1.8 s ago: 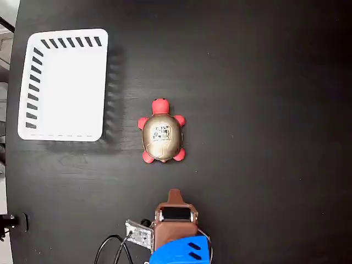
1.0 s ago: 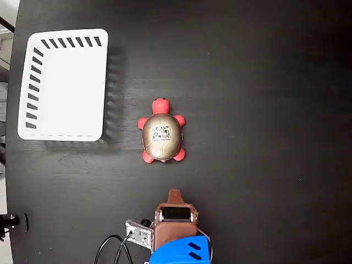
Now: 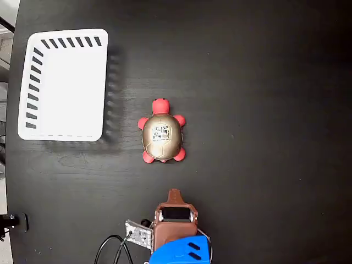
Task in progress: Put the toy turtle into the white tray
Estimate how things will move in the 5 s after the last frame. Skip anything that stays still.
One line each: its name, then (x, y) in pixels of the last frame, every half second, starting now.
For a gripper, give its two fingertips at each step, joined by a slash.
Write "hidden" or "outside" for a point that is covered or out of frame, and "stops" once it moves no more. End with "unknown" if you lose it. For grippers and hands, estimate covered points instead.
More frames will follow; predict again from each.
brown gripper on blue arm: (174, 190)/(174, 194) (174, 190)/(174, 194) (171, 184)/(173, 187) (167, 177)/(171, 180) (165, 164)/(172, 167) (163, 151)/(174, 153) (157, 138)/(176, 140) (135, 125)/(182, 131) (132, 125)/(183, 131) (135, 129)/(183, 133) (137, 131)/(184, 135)

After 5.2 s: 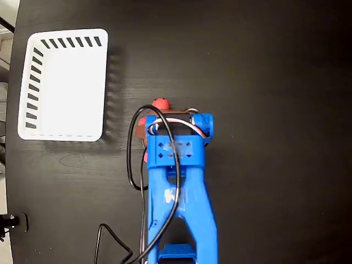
red toy turtle with gold shell: (162, 133) (163, 133) (164, 133) (159, 136) (142, 130) (102, 97) (75, 84) (68, 85) (65, 84) (60, 83) (63, 81)
brown gripper on blue arm: (137, 133)/(184, 136) (141, 134)/(183, 136) (145, 135)/(183, 136) (140, 138)/(178, 141) (122, 130)/(160, 140) (82, 92)/(115, 115) (55, 75)/(87, 102) (49, 76)/(81, 101) (47, 76)/(79, 101) (41, 75)/(75, 100) (32, 69)/(69, 103)

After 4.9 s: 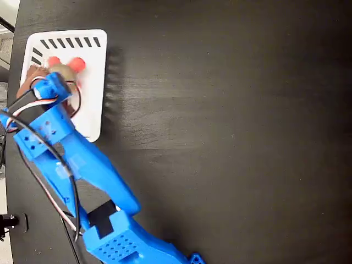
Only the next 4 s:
red toy turtle with gold shell: (61, 81) (78, 80) stops
brown gripper on blue arm: (32, 68)/(69, 102) (34, 72)/(70, 104) (43, 72)/(62, 91) (90, 94)/(94, 99) (164, 160)/(166, 164) (175, 182)/(175, 186) (175, 190)/(175, 194) stops

